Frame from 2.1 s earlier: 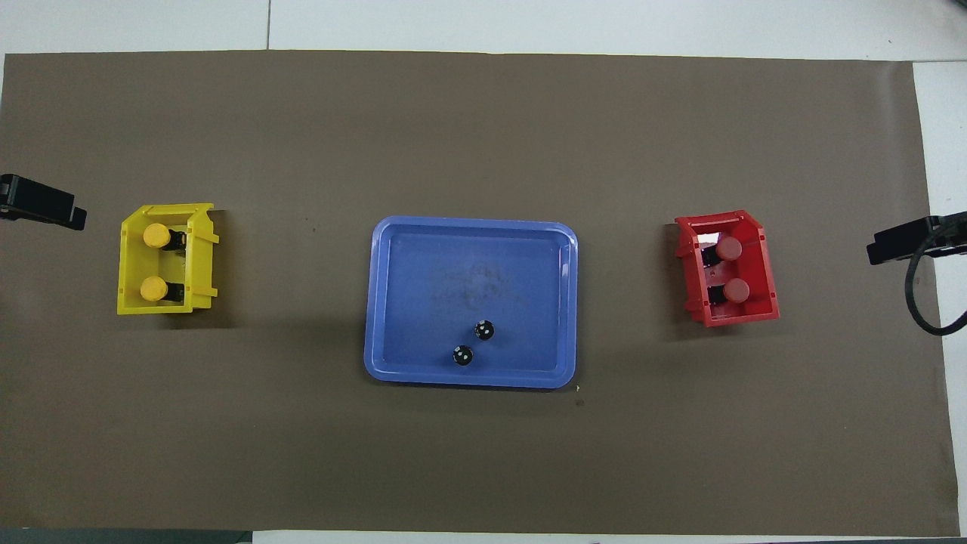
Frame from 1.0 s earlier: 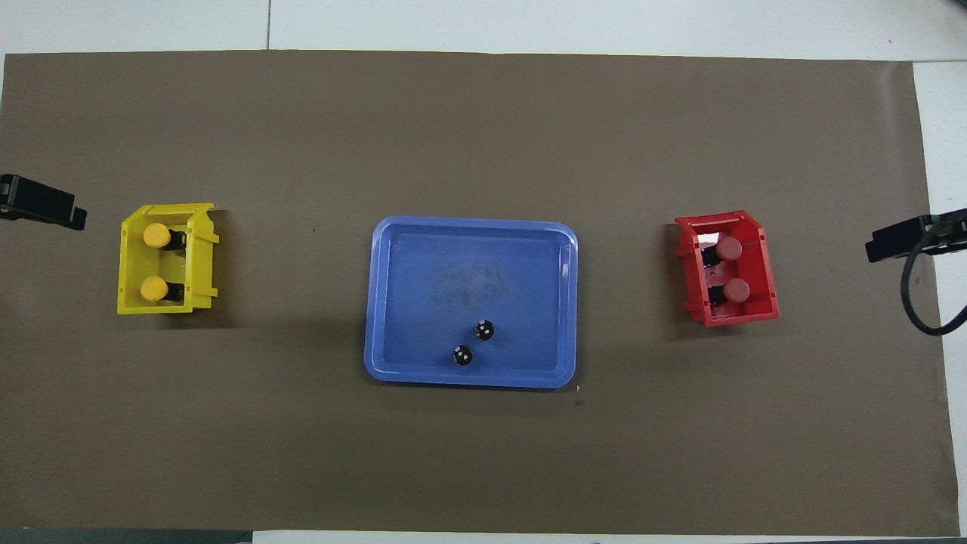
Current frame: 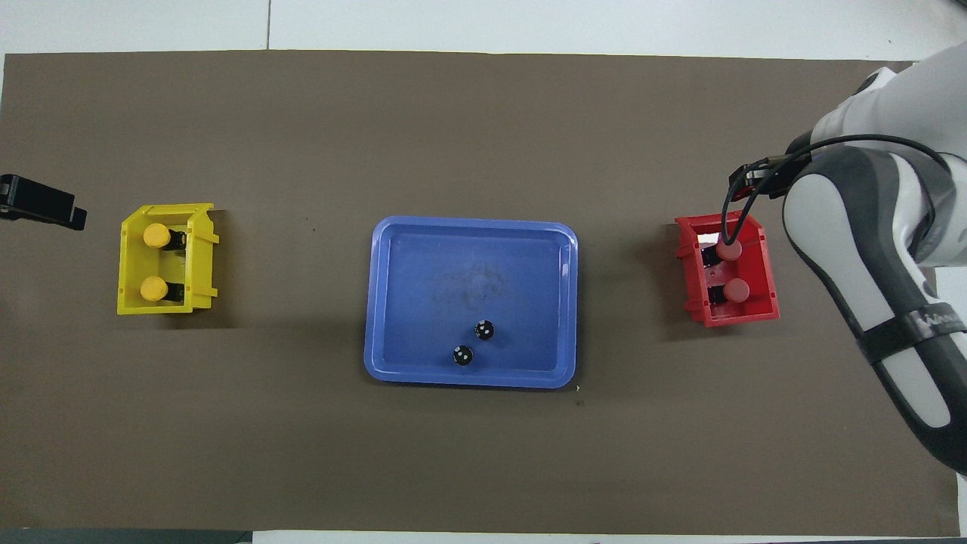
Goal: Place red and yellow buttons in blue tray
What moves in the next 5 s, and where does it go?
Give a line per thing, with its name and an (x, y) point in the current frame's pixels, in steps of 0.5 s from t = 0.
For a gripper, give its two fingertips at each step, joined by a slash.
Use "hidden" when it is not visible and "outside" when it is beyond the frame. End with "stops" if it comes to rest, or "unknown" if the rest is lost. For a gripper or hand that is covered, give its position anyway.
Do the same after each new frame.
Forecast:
red push button: (725, 249) (725, 249) (725, 249) (725, 249) hidden hidden hidden hidden (479, 266) stops
robot's left gripper: (73, 218)/outside (73, 218)/outside (73, 218)/outside (74, 217)/outside (74, 217)/outside (74, 184)/(8, 184) (124, 181)/(80, 183) (156, 208)/(115, 209) (169, 220)/(132, 221) (169, 229)/(143, 230) (150, 212)/(125, 213)
robot's right gripper: (755, 200)/(719, 203) (740, 219)/(707, 223) (740, 230)/(707, 235) (737, 242)/(705, 248) (734, 250)/(711, 254) (730, 207)/(704, 212) (502, 254)/(477, 254) (492, 262)/(468, 260) (549, 229)/(495, 229) (770, 236)/(714, 245) (770, 275)/(725, 283)

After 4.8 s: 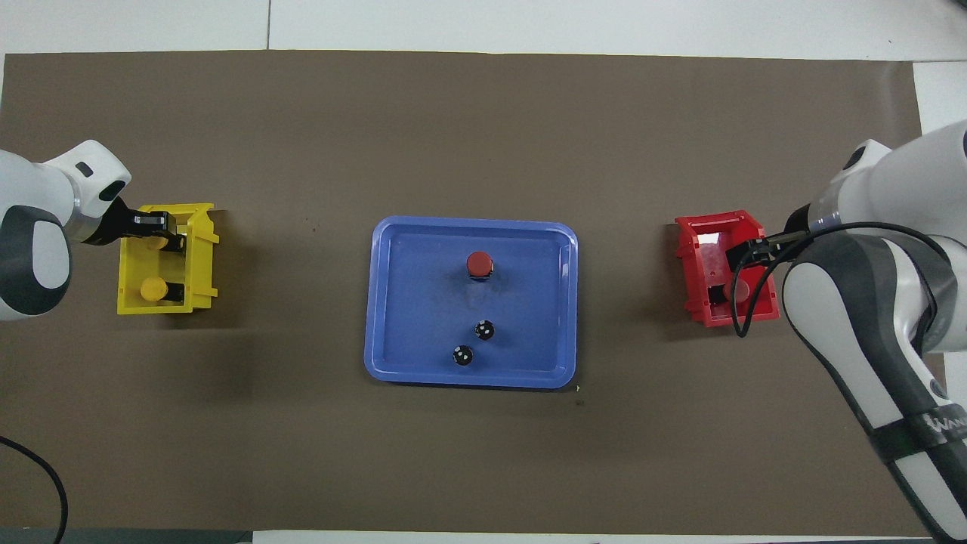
red push button: (731, 292) (731, 292) (731, 292) (744, 276) (709, 249) hidden hidden hidden hidden (533, 270) (533, 270)
yellow push button: (162, 237) (147, 200) (282, 217) (379, 246) (424, 266) (432, 269) stops
robot's left gripper: (165, 223)/(141, 224) (153, 187)/(122, 186) (341, 207)/(313, 211) (402, 238)/(377, 241) (436, 259)/(412, 261) (449, 255)/(398, 260) (300, 221)/(235, 224) (148, 225)/(85, 225) (153, 271)/(108, 271) (169, 278)/(126, 278) (173, 281)/(132, 281)
robot's right gripper: (782, 268)/(733, 276) (760, 280)/(719, 288) (749, 291)/(719, 297) (760, 280)/(735, 286) (734, 226)/(705, 231) (631, 226)/(602, 227) (578, 245)/(550, 245) (553, 261)/(527, 262) (550, 271)/(524, 272) (643, 225)/(580, 220) (845, 219)/(765, 208)

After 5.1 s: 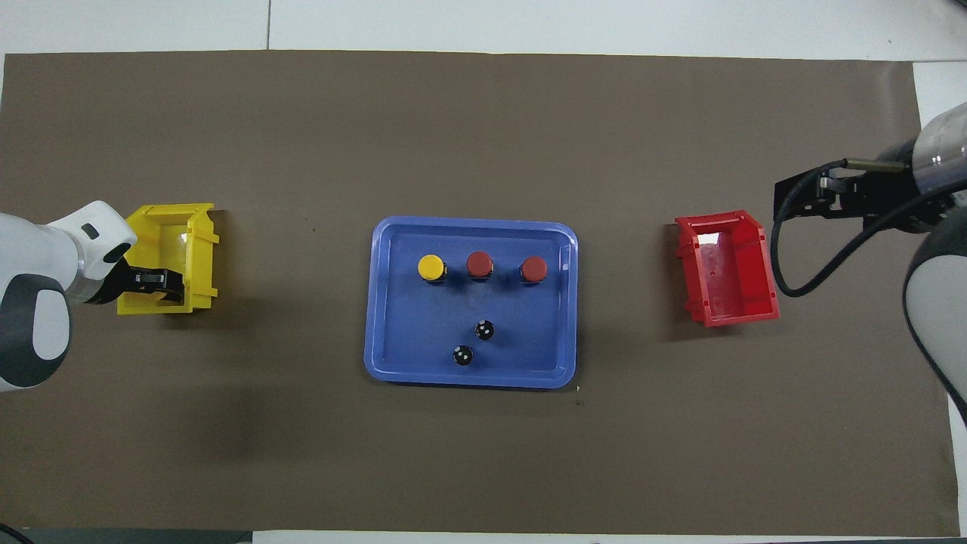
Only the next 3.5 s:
yellow push button: (160, 289) (124, 251) (208, 233) (358, 251) (388, 271) stops
robot's left gripper: (174, 283)/(133, 283) (143, 257)/(117, 257) (235, 217)/(205, 220) (374, 239)/(348, 241) (393, 270)/(369, 271) (398, 267)/(364, 269) (341, 233)/(276, 234) (154, 200)/(80, 200)
robot's right gripper: (865, 222)/(782, 212) (889, 238)/(806, 234) (943, 246)/(860, 239) stops

